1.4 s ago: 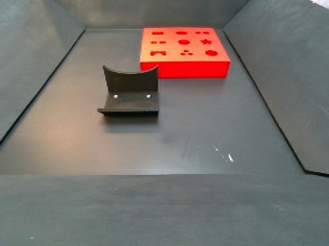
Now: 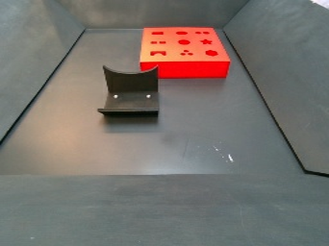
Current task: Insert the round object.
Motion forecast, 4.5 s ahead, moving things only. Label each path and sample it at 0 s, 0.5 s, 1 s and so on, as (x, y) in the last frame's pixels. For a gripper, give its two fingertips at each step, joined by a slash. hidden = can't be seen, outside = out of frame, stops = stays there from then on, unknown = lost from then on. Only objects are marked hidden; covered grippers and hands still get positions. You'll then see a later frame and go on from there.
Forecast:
green cylinder: hidden (194, 2) (198, 3) (194, 7) (187, 11) (185, 15) (185, 18) (184, 24) (183, 31) (182, 36)
robot gripper: outside outside outside outside outside (177, 6)/(193, 7) (178, 12)/(194, 13) (177, 20)/(192, 21) (176, 29)/(190, 30) (175, 36)/(189, 37)

